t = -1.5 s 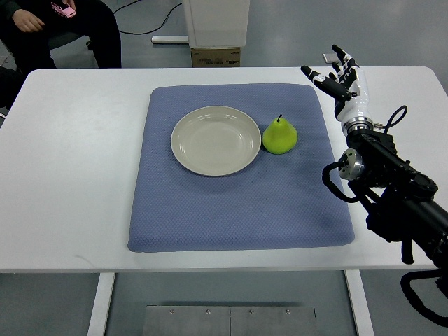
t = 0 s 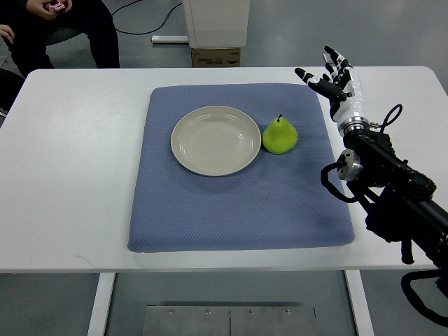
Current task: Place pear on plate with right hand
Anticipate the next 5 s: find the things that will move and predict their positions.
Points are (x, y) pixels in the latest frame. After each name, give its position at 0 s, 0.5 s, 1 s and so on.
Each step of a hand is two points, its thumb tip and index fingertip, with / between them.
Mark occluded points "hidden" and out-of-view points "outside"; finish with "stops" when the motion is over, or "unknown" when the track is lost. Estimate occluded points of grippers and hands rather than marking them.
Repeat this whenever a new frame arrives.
green pear: (280, 136) (280, 136) (280, 136) (280, 136) (280, 136) (279, 136) (280, 136) (280, 136) (275, 128) (254, 104) (243, 92)
black and white robot hand: (296, 70)/(326, 48) (284, 76)/(310, 50) (284, 89)/(306, 54) (270, 102)/(288, 60) (259, 127)/(271, 83) (260, 137)/(271, 93) (262, 142)/(272, 101) (265, 148)/(273, 109) (261, 138)/(270, 106) (240, 115)/(249, 81) (228, 105)/(235, 69)

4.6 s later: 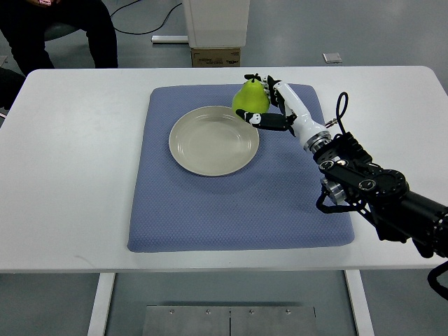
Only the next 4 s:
green pear: (251, 99) (241, 91) (232, 113) (226, 132) (230, 138) stops
black and white robot hand: (237, 111)/(245, 76) (227, 104)/(233, 67) (219, 126)/(222, 90) (213, 142)/(215, 106) (216, 140)/(220, 99) (221, 142)/(226, 97) (233, 131)/(242, 88) (270, 111)/(287, 74) (309, 81)/(333, 60)

